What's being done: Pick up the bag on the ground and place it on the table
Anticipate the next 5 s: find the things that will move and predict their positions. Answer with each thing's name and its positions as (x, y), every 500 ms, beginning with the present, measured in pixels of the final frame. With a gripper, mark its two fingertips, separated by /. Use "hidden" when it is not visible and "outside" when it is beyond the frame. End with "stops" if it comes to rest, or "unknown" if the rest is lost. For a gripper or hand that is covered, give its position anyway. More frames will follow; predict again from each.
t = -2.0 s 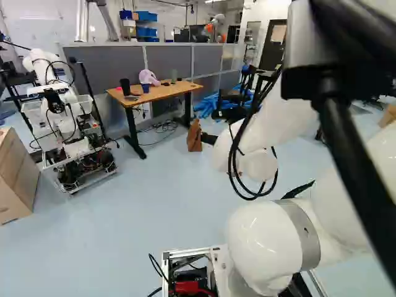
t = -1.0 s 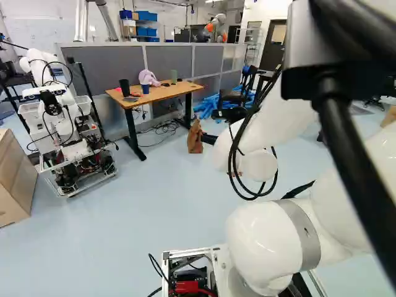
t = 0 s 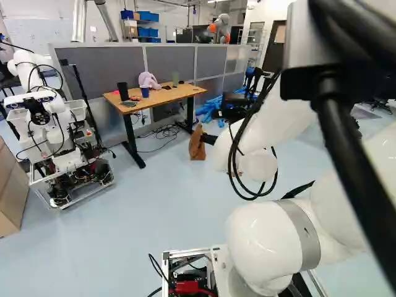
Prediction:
brown paper bag: (197, 144) (196, 148) (196, 154) (196, 160) (196, 167) (196, 176) (196, 184) (196, 192) (197, 200) stops

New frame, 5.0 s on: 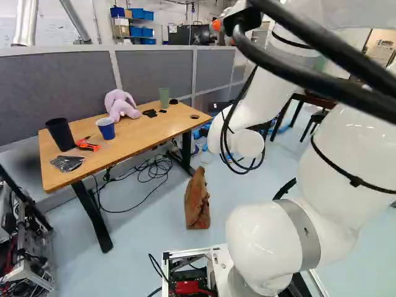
robot's right gripper: (203, 130)/(228, 129) (202, 131)/(225, 130) (200, 132)/(223, 131) (200, 133)/(222, 133) (199, 139)/(221, 139) (199, 151)/(221, 152) (199, 162)/(221, 164) (199, 166)/(220, 167) (198, 168)/(219, 169) (198, 171)/(218, 172) (197, 175)/(217, 176)

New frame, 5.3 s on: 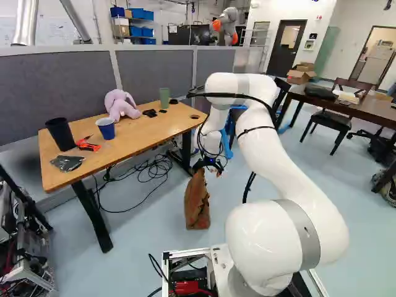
robot's right gripper: (197, 177)/(216, 177) (196, 180)/(215, 180) (195, 182)/(214, 183) (194, 185)/(213, 185) (194, 188)/(211, 188) (193, 190)/(210, 190) (192, 193)/(210, 193) (197, 195)/(204, 195) (201, 194)/(201, 194) (201, 191)/(201, 191) (201, 188)/(202, 188)

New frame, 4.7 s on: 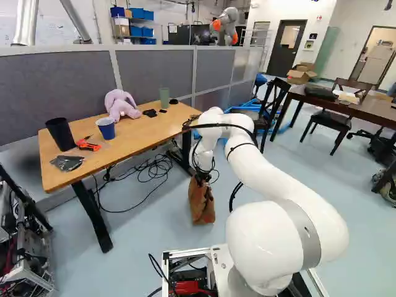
brown paper bag: (201, 199) (201, 196) (202, 192) (202, 189) (203, 185) (203, 181) (203, 177) (204, 174) (204, 172) stops
robot's right gripper: (201, 190)/(201, 190) (201, 187)/(202, 187) (202, 183)/(202, 183) (202, 180)/(202, 180) (202, 176)/(203, 176) (203, 172)/(203, 172) (203, 168)/(203, 168) (203, 164)/(204, 164) (204, 162)/(204, 162) stops

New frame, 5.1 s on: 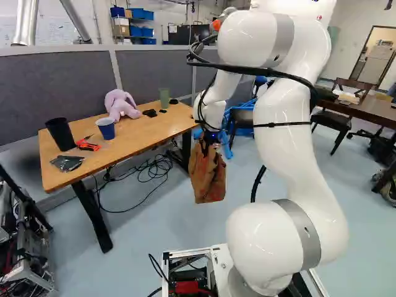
brown paper bag: (207, 172) (208, 169) (209, 165) (209, 159) (209, 153) (210, 149) (212, 149) (214, 146) (214, 139) (215, 132) (218, 130)
robot's right gripper: (206, 161)/(206, 161) (206, 157)/(207, 157) (206, 155)/(207, 155) (207, 149)/(208, 149) (207, 144)/(208, 144) (208, 140)/(209, 140) (209, 140)/(210, 140) (210, 137)/(211, 137) (211, 129)/(211, 129) (211, 121)/(212, 121) (213, 120)/(213, 120)

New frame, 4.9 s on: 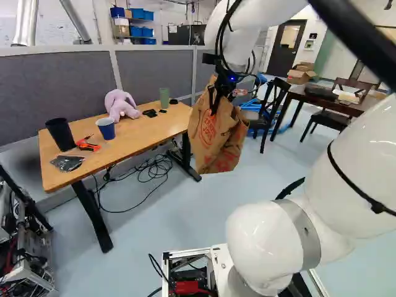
brown paper bag: (217, 130) (223, 132) (227, 129) (228, 124) stops
robot's right gripper: (212, 120)/(213, 120) (215, 121)/(216, 121) (217, 116)/(218, 116) (218, 110)/(219, 110) stops

